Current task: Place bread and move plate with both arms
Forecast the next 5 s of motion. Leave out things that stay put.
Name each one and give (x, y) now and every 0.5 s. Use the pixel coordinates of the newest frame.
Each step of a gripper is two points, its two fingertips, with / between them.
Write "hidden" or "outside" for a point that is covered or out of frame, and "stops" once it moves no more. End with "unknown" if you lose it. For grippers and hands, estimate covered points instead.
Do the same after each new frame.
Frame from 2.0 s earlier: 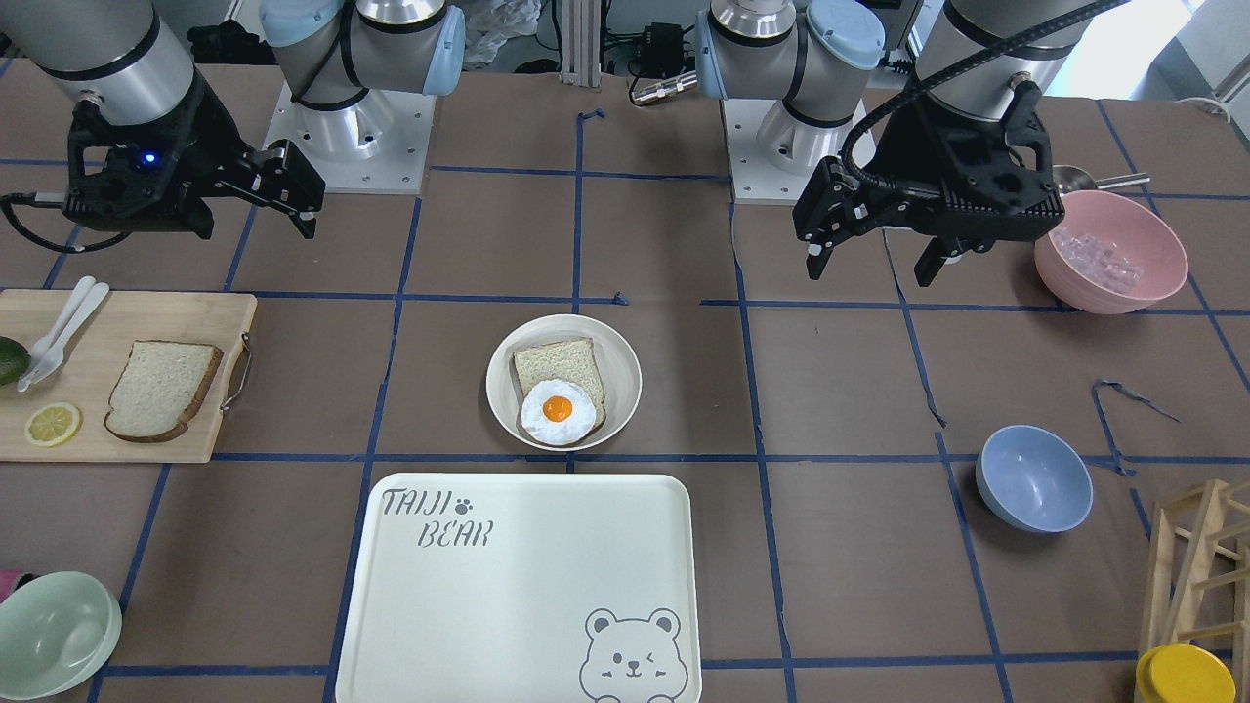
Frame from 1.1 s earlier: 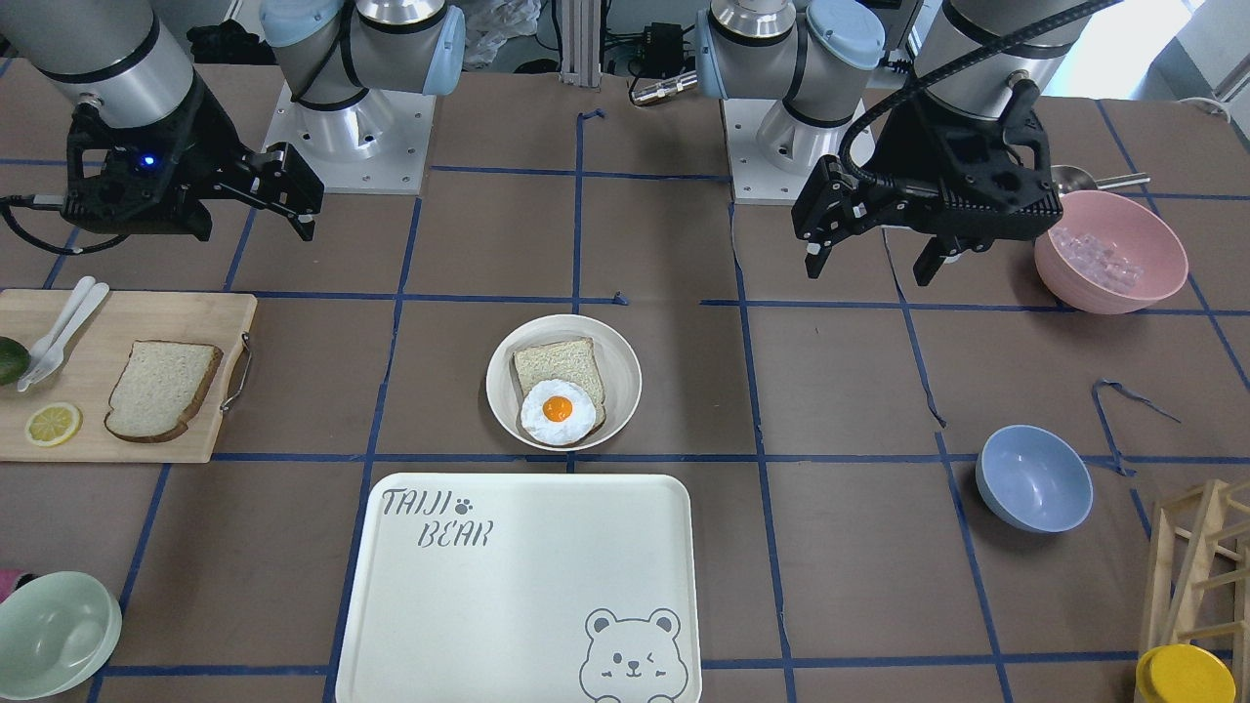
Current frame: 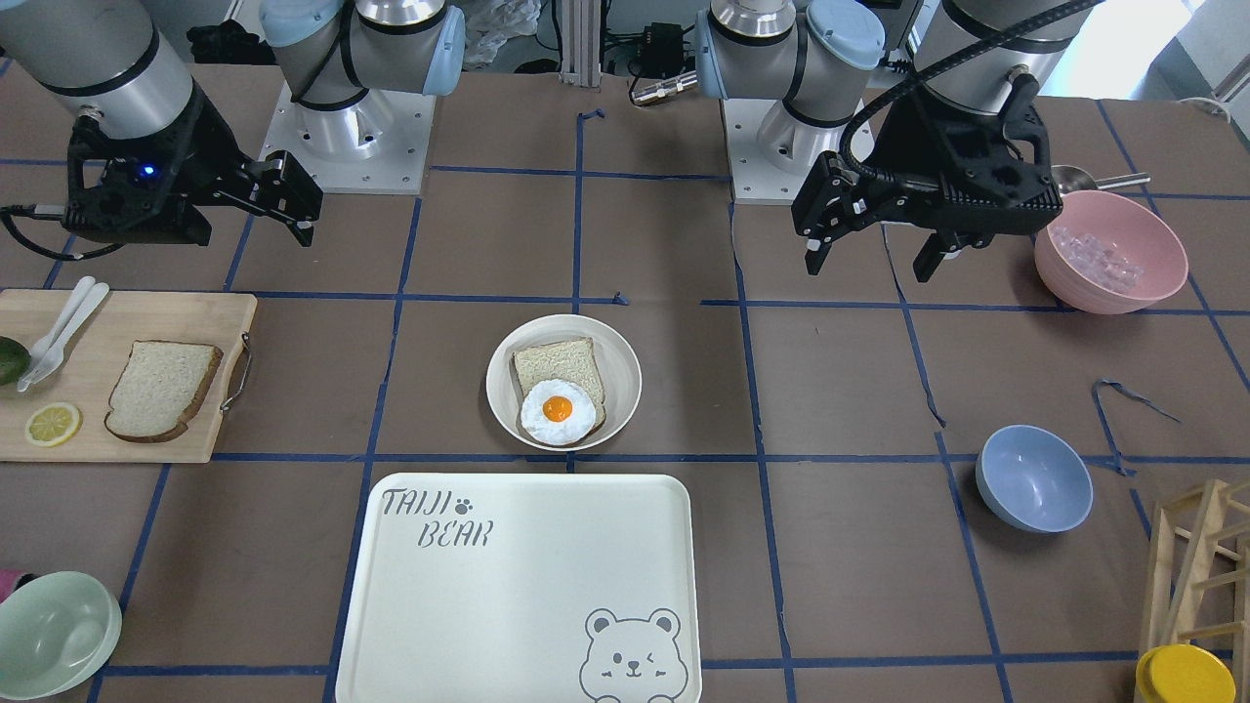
robot's right gripper: (307, 239)/(213, 238) (305, 239)/(212, 239) (272, 274)/(182, 269) (212, 357)/(133, 342) (192, 416)/(121, 397) (188, 423)/(139, 408) (196, 425)/(151, 411) (194, 423)/(158, 412) (193, 422)/(168, 414) (180, 415)/(178, 414) (172, 411)/(170, 410)

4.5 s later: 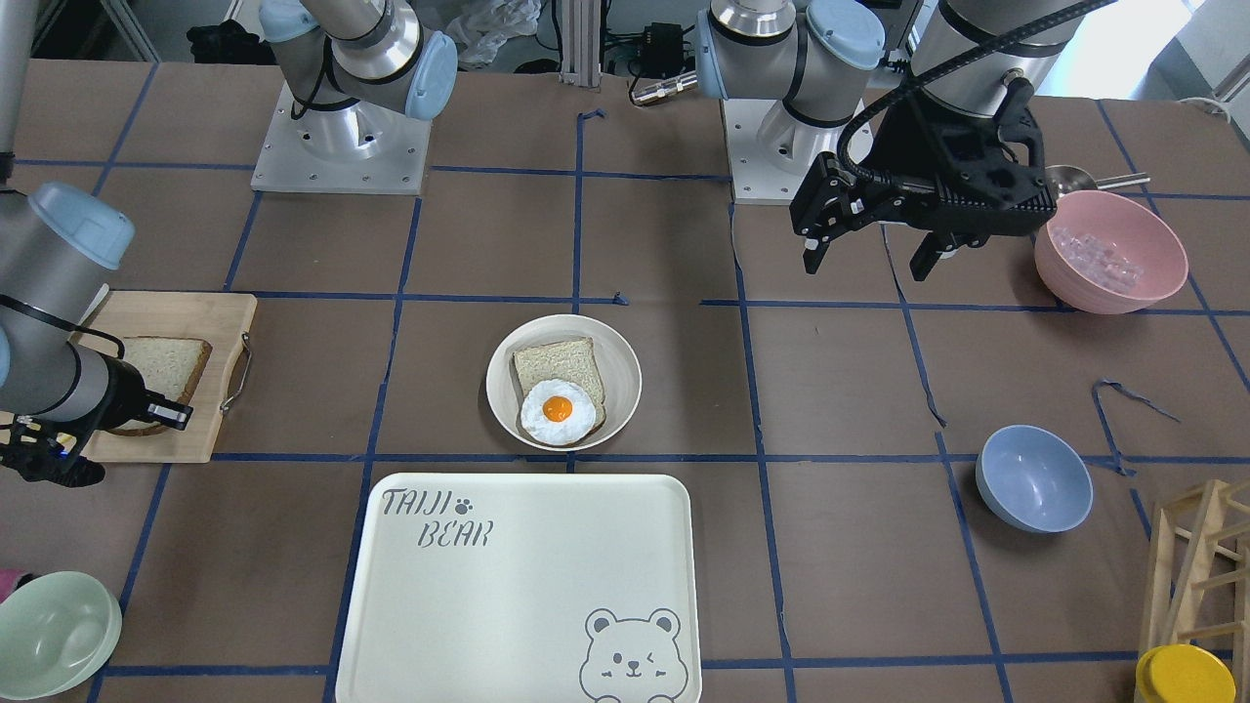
dark-crusted bread slice: (152, 385) (145, 382) (137, 380) (171, 376) (251, 370) (340, 370) (436, 377) (533, 383) (562, 390) stops
robot's right gripper: (180, 415)/(178, 414) (173, 411)/(170, 411) (160, 401)/(158, 400) (159, 392)/(156, 391) (238, 381)/(235, 380) (402, 379)/(399, 377) (533, 368)/(530, 366) (576, 368)/(574, 367) (587, 374)/(585, 373) (606, 396)/(561, 385) (541, 406)/(463, 387)

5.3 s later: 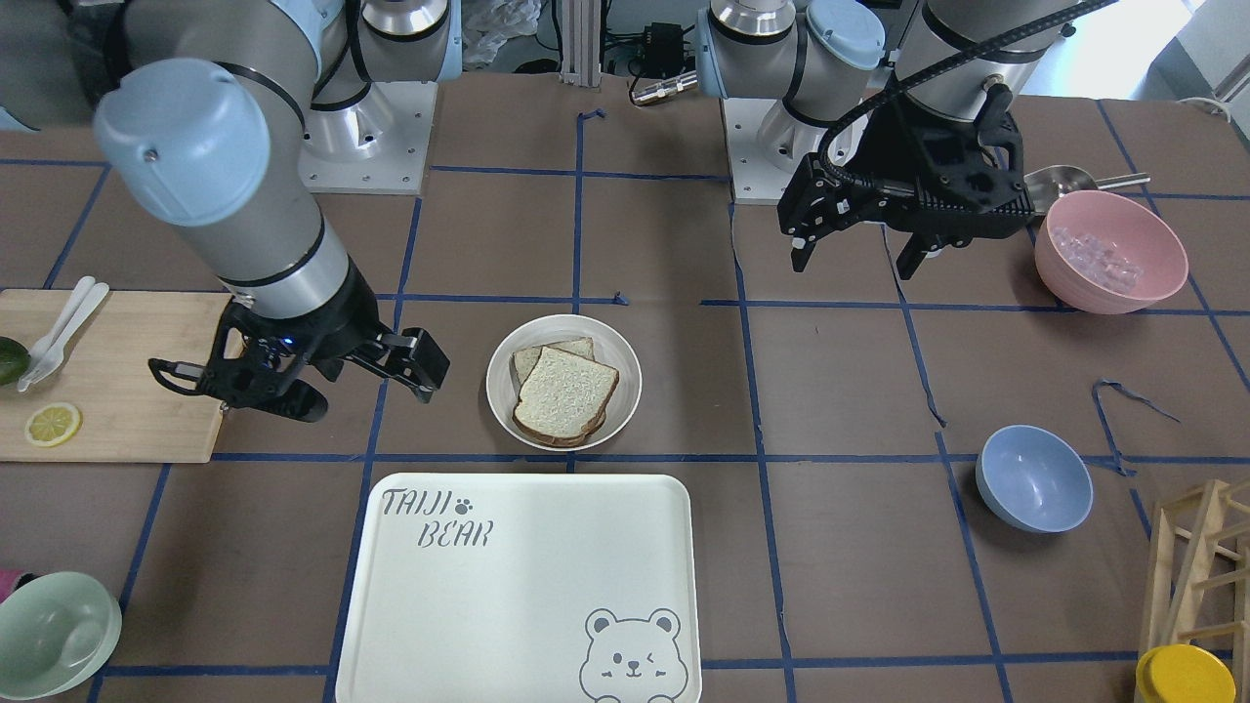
dark-crusted bread slice: (564, 394) (564, 394) (564, 394) (564, 394) (562, 394) (560, 394) (560, 395) (554, 395) (549, 396) (550, 406) (556, 421)
round white plate: (562, 381) (562, 381) (562, 381) (562, 381) (562, 381) (562, 381) (562, 381) (557, 383) (553, 384) (554, 393) (560, 407)
pale bread slice: (559, 377) (559, 377) (559, 377) (559, 377) (559, 377) (559, 377) (558, 377) (553, 379) (547, 380) (548, 389) (553, 402)
robot's left gripper: (893, 271)/(797, 265) (825, 307)/(741, 305) (728, 346)/(653, 348) (710, 370)/(643, 376) (688, 372)/(624, 379) (685, 380)/(623, 387) (688, 379)/(628, 386) (676, 378)/(627, 384) (635, 372)/(613, 374) (626, 377)/(623, 377) (628, 384)/(625, 384)
robot's right gripper: (426, 390)/(342, 370) (332, 298)/(237, 278) (317, 272)/(220, 257) (315, 270)/(216, 260) (316, 268)/(218, 258) (319, 261)/(220, 252) stops

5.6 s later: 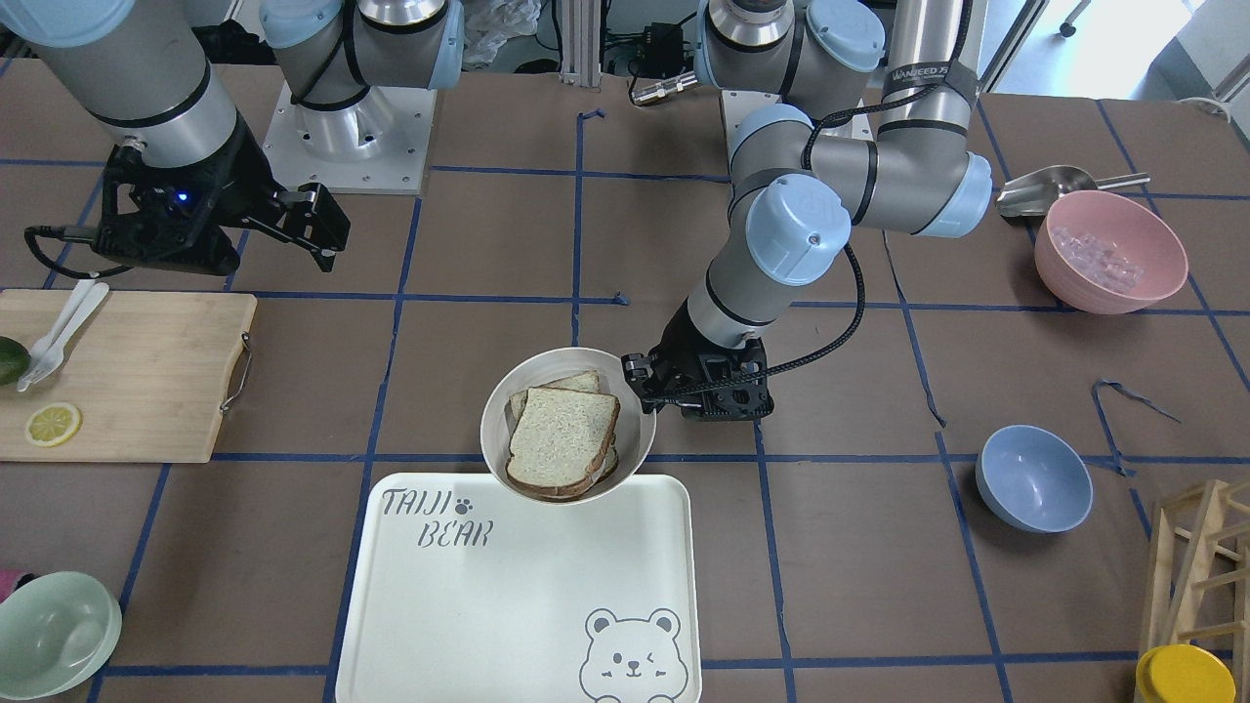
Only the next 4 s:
dark-crusted bread slice: (562, 439) (551, 507) (539, 574) (534, 610) stops
round white plate: (566, 424) (558, 490) (549, 555) (544, 590) stops
pale bread slice: (559, 418) (550, 481) (542, 545) (535, 579) stops
robot's left gripper: (648, 406)/(646, 406) (653, 477)/(650, 477) (638, 563)/(635, 564) (633, 568)/(629, 569) (662, 560)/(608, 565) (740, 473)/(649, 475) (872, 322)/(769, 322) (899, 282)/(798, 283) (907, 277)/(807, 279)

